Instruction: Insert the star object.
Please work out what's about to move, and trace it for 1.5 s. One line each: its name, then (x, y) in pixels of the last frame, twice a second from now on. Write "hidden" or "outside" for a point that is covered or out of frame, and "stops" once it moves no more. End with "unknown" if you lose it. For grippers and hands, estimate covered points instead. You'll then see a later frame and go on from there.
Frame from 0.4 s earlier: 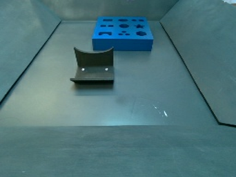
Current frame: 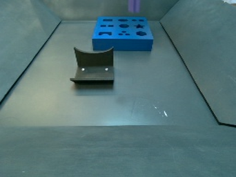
purple star peg: (134, 5) (139, 11) (140, 13) (141, 14)

